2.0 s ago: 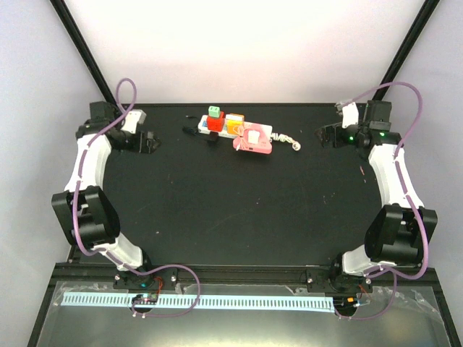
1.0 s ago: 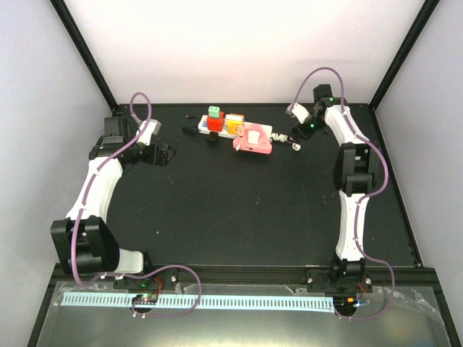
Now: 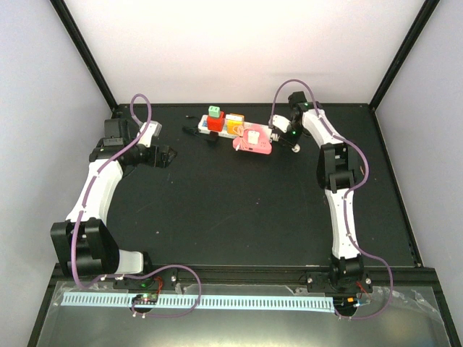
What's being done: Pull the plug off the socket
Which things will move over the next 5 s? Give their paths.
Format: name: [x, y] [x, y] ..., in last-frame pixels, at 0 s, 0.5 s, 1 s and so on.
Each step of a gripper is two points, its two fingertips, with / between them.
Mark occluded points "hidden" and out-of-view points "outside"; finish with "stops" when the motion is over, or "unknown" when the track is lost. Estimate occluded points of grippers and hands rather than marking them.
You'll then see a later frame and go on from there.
white power strip: [235, 130] [237, 135] [242, 146] [243, 162] [241, 177] [238, 192] stops
pink triangular socket adapter: [253, 140] [242, 150] [234, 160] [227, 177] [222, 192] [219, 210] [222, 217] stops
small white charger with pink cable: [251, 136] [237, 144] [228, 152] [221, 167] [216, 182] [213, 200] [214, 207] stops
white oblong plug: [234, 118] [232, 121] [233, 129] [234, 144] [232, 160] [228, 176] [226, 182] stops
yellow cube adapter: [235, 125] [236, 127] [238, 136] [239, 152] [237, 168] [234, 184] [234, 190] stops
red cube adapter: [216, 121] [222, 117] [230, 121] [237, 134] [237, 148] [234, 162] [231, 168] stops
small green plug: [214, 111] [221, 108] [229, 112] [235, 126] [236, 141] [233, 155] [229, 161] stops
black adapter with cord: [211, 137] [211, 129] [217, 130] [221, 141] [221, 152] [218, 166] [216, 172] stops
robot's left gripper: [155, 148]/[177, 153] [156, 147]/[177, 154] [154, 147]/[176, 153] [154, 146]/[175, 153] [153, 146]/[175, 154] [154, 146]/[175, 157] [159, 149]/[178, 163] [167, 162]/[183, 181] [184, 177]/[194, 201] [203, 198]/[205, 222] [211, 200]/[213, 222]
robot's right gripper: [283, 146]/[287, 138] [282, 158]/[284, 154] [270, 178]/[271, 174] [261, 199]/[262, 196] [254, 223]/[255, 219] [253, 242]/[253, 239] [258, 248]/[258, 242] [253, 238]/[252, 224] [237, 221]/[237, 210] [233, 211]/[234, 206] [234, 214]/[234, 211]

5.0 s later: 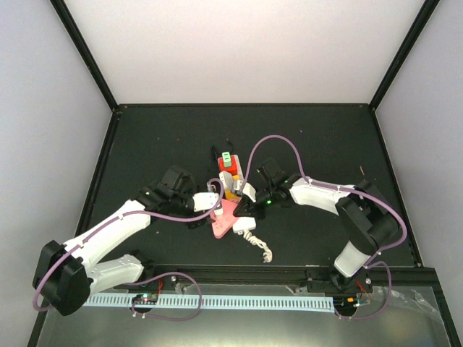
small white charger with pink cable: [215, 205] [215, 205] [217, 205] [217, 205] [217, 205] [218, 206] [218, 207] [218, 206] [215, 204] [204, 200] [168, 155]
robot's left gripper: [211, 200]/[214, 221] [211, 200]/[215, 220] [215, 203]/[217, 221] [216, 204]/[219, 217] [216, 205]/[219, 217] [216, 205]/[219, 217] [215, 206]/[218, 218] [214, 205]/[217, 218] [218, 202]/[220, 215] [204, 198]/[207, 211] [165, 157]/[173, 168]
robot's right gripper: [235, 215]/[235, 213] [234, 214]/[235, 213] [238, 211]/[238, 210] [236, 213]/[236, 213] [235, 214]/[235, 214] [235, 211]/[235, 211] [233, 212]/[233, 212] [233, 210]/[233, 210] [233, 209]/[233, 209] [234, 209]/[234, 209] [233, 204]/[233, 204]

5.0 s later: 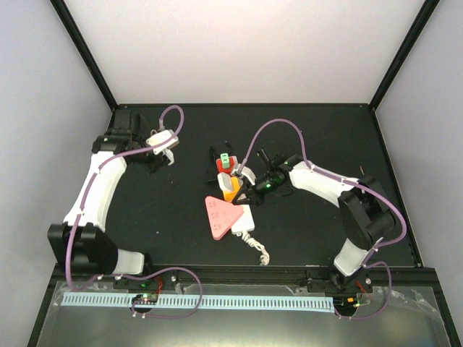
white power strip: [236, 195] [236, 195] [236, 195] [236, 195] [236, 195] [236, 195] [236, 195] [236, 195] [235, 193] [235, 188] [236, 180]
pink triangular socket adapter: [222, 217] [222, 217] [222, 217] [222, 217] [222, 217] [222, 217] [222, 217] [222, 217] [221, 213] [219, 205] [219, 195]
small white charger with pink cable: [166, 153] [158, 147] hidden hidden [153, 150] stops
white oblong plug: [225, 181] [225, 181] [225, 181] [225, 181] [225, 181] [225, 181] [225, 181] [225, 181] [225, 178] [225, 172] [227, 164]
yellow cube adapter: [231, 189] [231, 189] [231, 189] [231, 189] [231, 189] [231, 189] [231, 189] [231, 189] [231, 186] [231, 180] [233, 173]
red cube adapter: [226, 167] [226, 167] [226, 167] [226, 167] [226, 167] [226, 167] [226, 167] [226, 167] [227, 165] [230, 159] [233, 152]
small green plug: [225, 160] [225, 160] [225, 160] [225, 160] [225, 160] [225, 160] [225, 160] [225, 160] [226, 158] [228, 152] [233, 144]
black adapter with cord: [212, 173] [212, 173] [212, 173] [212, 173] [212, 173] [212, 173] [212, 173] [212, 173] [213, 170] [215, 165] [218, 158]
robot's left gripper: [162, 152]/[169, 162] [149, 140]/[157, 149] [140, 141]/[146, 151] [139, 147]/[144, 157] [141, 142]/[150, 157] [145, 137]/[162, 154] [148, 139]/[170, 150] [154, 134]/[174, 143] [160, 141]/[178, 148] [164, 150]/[181, 155] [177, 171]/[189, 171]
robot's right gripper: [233, 203]/[233, 203] [237, 203]/[237, 202] [238, 204]/[239, 203] [241, 204]/[241, 203] [242, 203]/[242, 201] [244, 203]/[246, 193] [240, 225]/[238, 206] [232, 232]/[228, 210] [233, 228]/[229, 208] [227, 210]/[226, 194] [230, 205]/[229, 187]

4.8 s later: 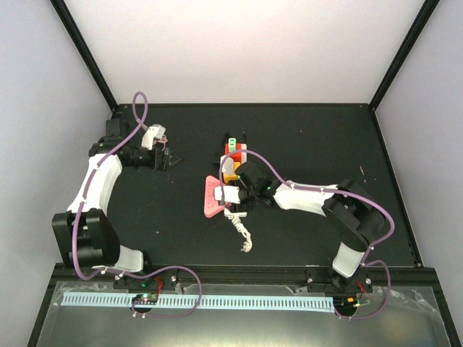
robot's left gripper: [167, 156]/[183, 159] [179, 176]/[191, 177] [181, 177]/[192, 178] [189, 187]/[196, 183] [198, 196]/[204, 190] [206, 201]/[210, 196] [212, 203]/[215, 199] stops
robot's right gripper: [228, 206]/[227, 190] [231, 206]/[230, 187] [230, 198]/[234, 175] [239, 189]/[244, 178] [240, 202]/[242, 199] [239, 203]/[240, 203] stops

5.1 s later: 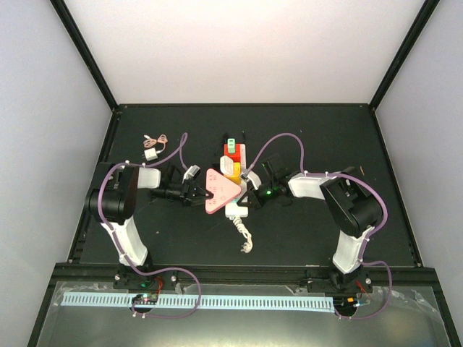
pink triangular socket adapter: [221, 191] [215, 186] [207, 163] [201, 144] [192, 124] [191, 125] [188, 128] [186, 130] [184, 135] stops
robot's left gripper: [213, 199]/[213, 196] [208, 196]/[208, 194] [202, 183]/[203, 184] [195, 154]/[198, 153] [189, 133]/[193, 130] [189, 132]/[193, 129] [186, 137]/[190, 133] [183, 139]/[188, 134] [176, 144]/[188, 135] [167, 129]/[183, 123] [186, 135]/[204, 139]
robot's right gripper: [239, 204]/[239, 204] [239, 204]/[239, 203] [241, 201]/[242, 200] [242, 195]/[243, 194] [243, 193]/[243, 193] [243, 191]/[244, 190] [243, 191]/[244, 190] [243, 190]/[244, 189] [242, 189]/[244, 186] [246, 182]/[249, 179] [249, 180]/[252, 177]

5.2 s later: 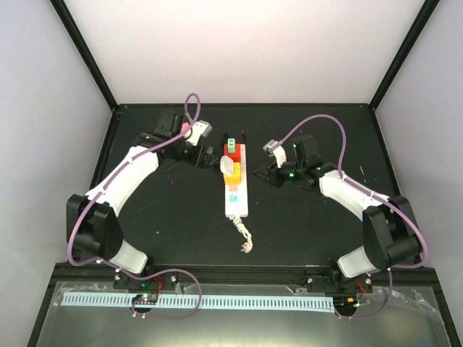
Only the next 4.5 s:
white oblong plug: [226, 166] [226, 166] [227, 166] [228, 166] [228, 166] [228, 166] [228, 165] [228, 164] [226, 160] [224, 154]
robot's left gripper: [202, 151]/[220, 159] [212, 166]/[228, 173] [219, 164]/[231, 170] [223, 165]/[229, 167] [222, 165]/[230, 168] [223, 166]/[231, 168] [224, 166]/[230, 168] [224, 166]/[228, 166] [224, 166]/[228, 166] [220, 157]/[224, 156]
robot's right gripper: [255, 174]/[258, 171] [256, 173]/[259, 169] [257, 171]/[260, 168] [257, 172]/[260, 169] [241, 170]/[243, 168] [236, 172]/[238, 171] stops

